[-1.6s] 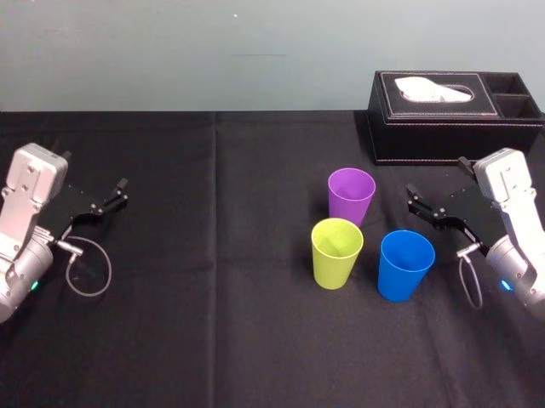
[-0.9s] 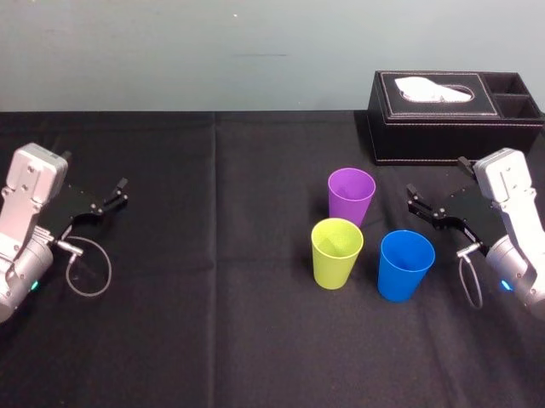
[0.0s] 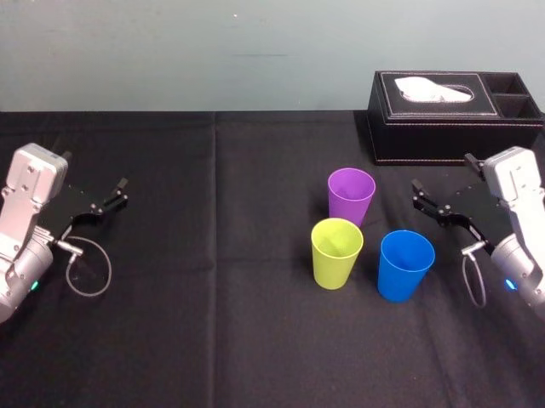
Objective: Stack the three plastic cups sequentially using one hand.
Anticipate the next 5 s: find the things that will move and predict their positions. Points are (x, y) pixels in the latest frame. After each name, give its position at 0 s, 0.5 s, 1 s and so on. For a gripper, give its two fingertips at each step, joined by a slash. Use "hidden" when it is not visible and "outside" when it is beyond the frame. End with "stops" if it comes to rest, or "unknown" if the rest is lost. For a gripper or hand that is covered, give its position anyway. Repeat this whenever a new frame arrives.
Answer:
blue plastic cup: (404, 264) (404, 264) (404, 264) (404, 264) (404, 264) (404, 264) (404, 264) (403, 263) (401, 261) (399, 244) (399, 175)
robot's right gripper: (416, 182)/(465, 159) (451, 212)/(502, 190) (463, 286)/(511, 258) (415, 321)/(454, 287) (390, 298)/(431, 270) (379, 281)/(421, 255) (369, 261)/(411, 235) (365, 261)/(408, 236) (368, 258)/(404, 238) (375, 241)/(408, 222) (374, 159)/(407, 142)

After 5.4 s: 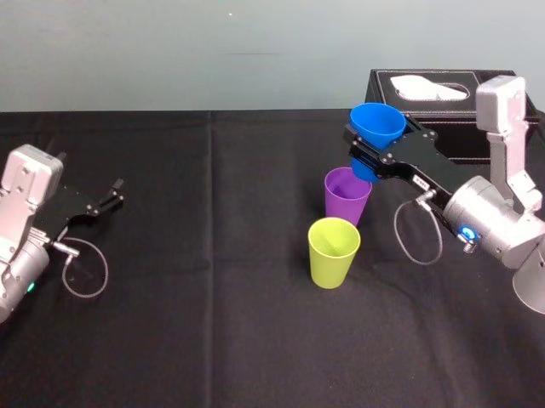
blue plastic cup: (375, 140) (359, 143) (357, 154) (353, 166) (351, 177) (351, 183) (350, 191) (351, 196) stops
robot's right gripper: (349, 129)/(380, 115) (334, 132)/(364, 118) (330, 143)/(359, 129) (327, 156)/(356, 142) (324, 167)/(353, 153) (326, 171)/(354, 156) (322, 173)/(359, 154) (332, 161)/(371, 139) (378, 218)/(417, 189) (391, 300)/(426, 265) (350, 298)/(383, 262)

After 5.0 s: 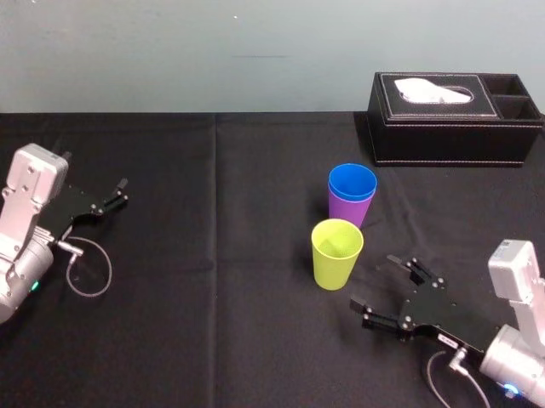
lime green plastic cup: (336, 252) (336, 252) (336, 252) (335, 252) (333, 251) (333, 250) (338, 215) (347, 157) (358, 135) (361, 138) (362, 145)
robot's right gripper: (350, 298)/(383, 262) (330, 277)/(365, 244) (314, 264)/(348, 231) (308, 255)/(342, 223) (305, 253)/(339, 221) (308, 249)/(336, 223) (309, 233)/(336, 208) (319, 152)/(347, 129) (330, 125)/(358, 105) (333, 128)/(361, 109) (333, 138)/(361, 118)

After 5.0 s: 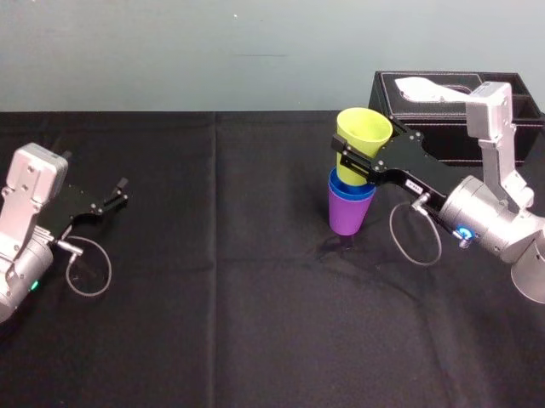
lime green plastic cup: (362, 145) (358, 155) (354, 168) (354, 176) (355, 177) (353, 185) (352, 190) stops
robot's right gripper: (333, 138)/(361, 118) (331, 149)/(358, 130) (325, 166)/(352, 147) (329, 172)/(356, 152) (329, 172)/(356, 152) (325, 176)/(362, 149) (340, 159)/(380, 132) (414, 145)/(465, 131) (407, 175)/(457, 163) (398, 181)/(447, 168) (399, 181)/(448, 167)

